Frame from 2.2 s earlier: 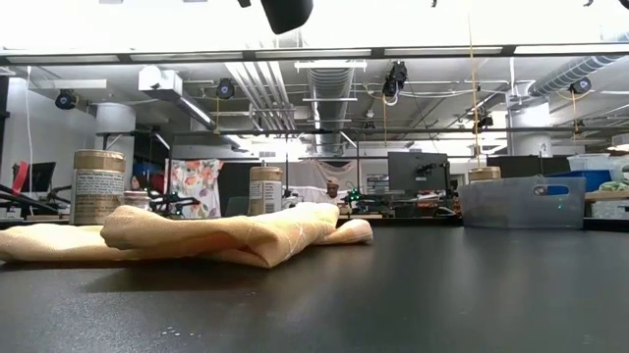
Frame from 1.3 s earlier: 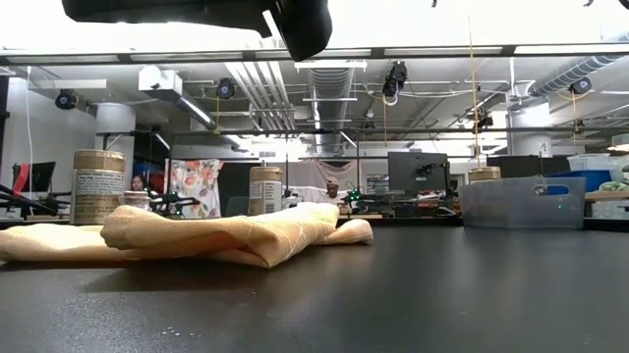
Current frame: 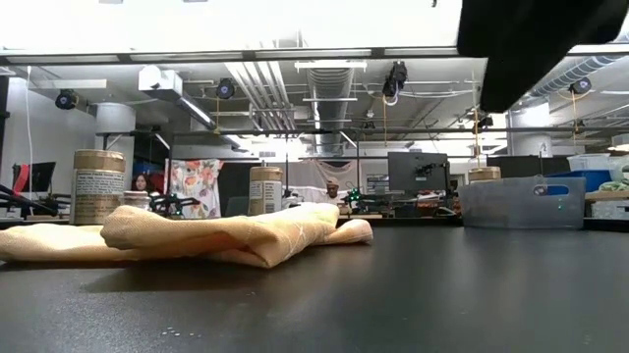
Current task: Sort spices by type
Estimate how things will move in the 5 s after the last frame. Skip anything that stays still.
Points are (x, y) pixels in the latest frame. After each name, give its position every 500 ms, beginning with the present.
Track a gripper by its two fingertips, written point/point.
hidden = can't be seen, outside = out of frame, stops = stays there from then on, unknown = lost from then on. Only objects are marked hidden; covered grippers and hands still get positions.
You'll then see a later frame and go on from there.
left gripper: outside outside outside outside outside outside (131, 20)/(144, 8) (134, 16)/(146, 4) (139, 10)/(146, 0) stops
right gripper: (466, 53)/(488, 109) (370, 100)/(405, 126) (325, 142)/(345, 151) (327, 127)/(342, 131) (328, 160)/(341, 157) (326, 161)/(343, 153) (277, 136)/(295, 130) (259, 131)/(278, 131) (253, 157)/(273, 160) (247, 171)/(269, 169) (243, 166)/(265, 165)

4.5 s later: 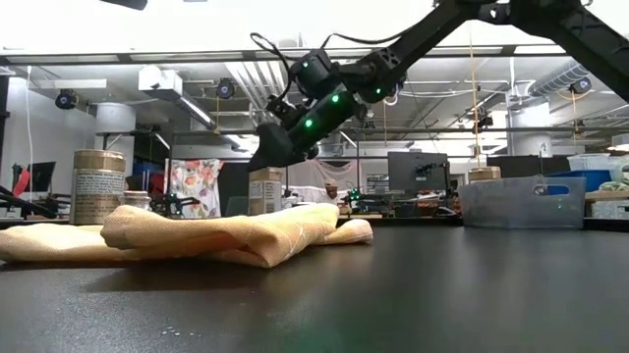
tall gold spice canister with white label: (265, 197) (265, 197) (267, 197) (266, 197) (264, 197) (263, 173) (291, 145) (381, 123) (460, 114) (517, 126) (513, 133)
left gripper: (142, 8)/(147, 0) (142, 8)/(147, 0) (141, 10)/(149, 0) (141, 12)/(149, 0) (141, 14)/(150, 1) (141, 13)/(151, 0) (142, 11)/(151, 0) outside outside (175, 4)/(181, 0) (185, 9)/(191, 0)
right gripper: (247, 171)/(269, 169) (243, 166)/(265, 165) (248, 172)/(273, 170) (250, 181)/(281, 177) (248, 183)/(280, 178) (250, 156)/(281, 156) (277, 124)/(310, 128) (365, 106)/(402, 108) (440, 98)/(480, 98) (491, 118)/(534, 111) (491, 125)/(531, 119)

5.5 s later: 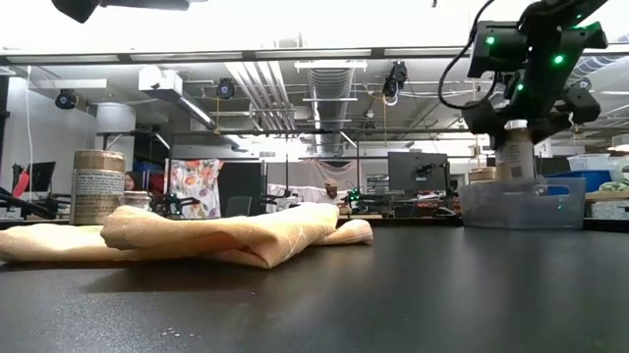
tall gold spice canister with white label: (515, 159) (512, 170) (506, 175) (509, 181) (508, 183) (506, 191) stops
left gripper: (187, 8)/(193, 0) (193, 10)/(197, 0) (193, 11)/(197, 0) (193, 11)/(197, 0) (193, 11)/(197, 0) (193, 11)/(197, 0) (192, 12)/(197, 0) (192, 12)/(197, 0) (179, 37)/(184, 24) (151, 52)/(141, 41) (103, 52)/(62, 41)
right gripper: (494, 148)/(533, 143) (489, 161)/(528, 154) (485, 165)/(524, 160) (488, 171)/(526, 166) (488, 173)/(527, 169) (486, 180)/(525, 176) (483, 177)/(526, 174) (469, 159)/(512, 156) (433, 121)/(472, 120) (408, 84)/(439, 90) (400, 54)/(421, 71)

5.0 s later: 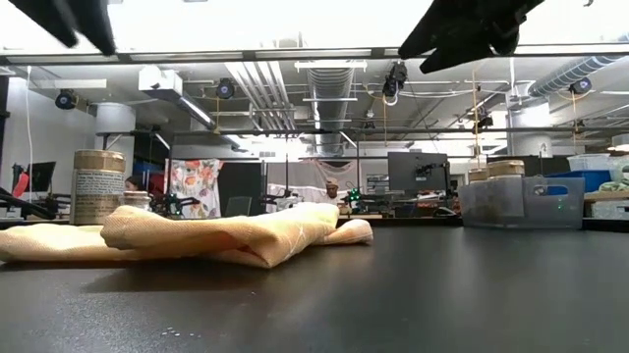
small glass spice jar with orange label: (136, 213) (136, 213) (136, 213) (136, 213) (136, 213) (136, 213) (136, 213) (202, 161) (275, 96) (314, 56) (322, 41)
left gripper: (110, 53)/(73, 44) (111, 59)/(64, 46) (135, 134)/(155, 136) (134, 169)/(151, 169) (128, 195)/(151, 191) (124, 208)/(151, 199) (126, 210)/(149, 200) (195, 153)/(211, 144) (266, 83)/(269, 73) (305, 40)/(299, 34) (316, 23)/(307, 23)
right gripper: (400, 55)/(422, 71) (390, 68)/(412, 82) (386, 68)/(412, 82) (386, 67)/(412, 82) (385, 66)/(411, 82) (385, 67)/(411, 83) (387, 71)/(413, 86) (387, 71)/(412, 86) (357, 46)/(383, 61) (322, 33)/(356, 44) (320, 30)/(337, 45)

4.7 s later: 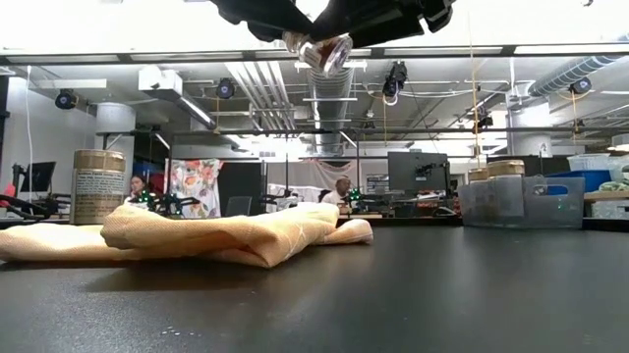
small glass spice jar with orange label: (319, 49) (324, 35) (357, 23) (409, 13) (460, 3) (429, 12) (418, 6) hidden hidden hidden (306, 2)
left gripper: (313, 32)/(304, 28) (318, 16)/(310, 19) outside outside outside outside outside outside outside outside (319, 3)/(304, 5)
right gripper: (313, 35)/(351, 44) (324, 27)/(328, 46) (355, 19)/(351, 39) (398, 13)/(403, 27) (440, 6)/(455, 14) (417, 19)/(430, 6) (400, 10)/(414, 0) outside outside outside (310, 12)/(319, 0)

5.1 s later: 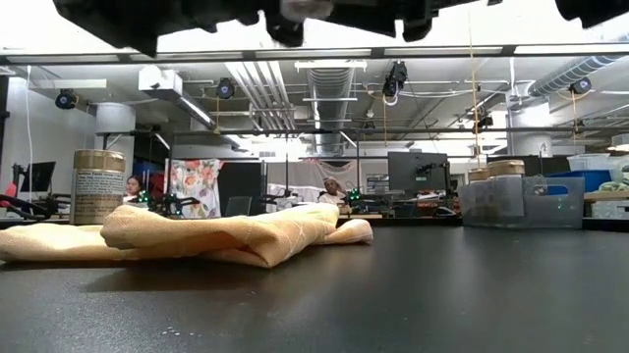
small glass spice jar with orange label: (306, 2) (247, 57) (221, 75) (263, 44) (282, 27) (283, 13) (291, 14) (307, 26) (409, 54) (623, 29) hidden
left gripper: (319, 3)/(304, 5) (260, 56)/(270, 44) (228, 58)/(265, 56) (277, 18)/(302, 16) (295, 2)/(317, 0) outside outside (381, 0)/(358, 35) (354, 26)/(344, 22) outside outside
right gripper: (310, 12)/(319, 0) outside outside outside outside outside (314, 6)/(292, 1) (324, 17)/(298, 3) (425, 37)/(409, 22) (627, 12)/(619, 3) outside

